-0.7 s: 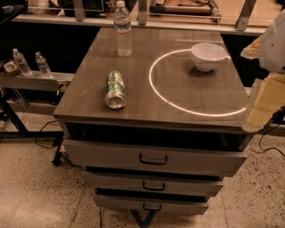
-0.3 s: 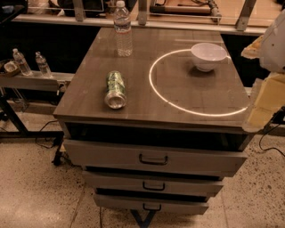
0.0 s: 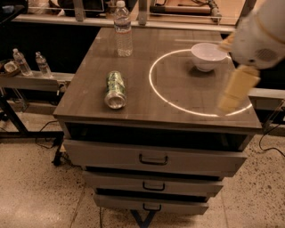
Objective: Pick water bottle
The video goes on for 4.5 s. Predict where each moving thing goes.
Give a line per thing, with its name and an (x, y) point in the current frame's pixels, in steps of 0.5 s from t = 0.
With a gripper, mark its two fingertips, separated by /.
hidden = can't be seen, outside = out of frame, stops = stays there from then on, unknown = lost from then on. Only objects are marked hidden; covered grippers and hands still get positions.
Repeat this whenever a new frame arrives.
robot gripper with yellow fingers: (221, 114)/(219, 46) (178, 90)/(180, 30) (163, 82)/(168, 25) (156, 80)/(165, 26) (147, 74)/(160, 26) (135, 65)/(151, 25) (118, 57)/(133, 24) (116, 50)/(127, 26) (114, 43)/(120, 29) (112, 38)/(116, 30)

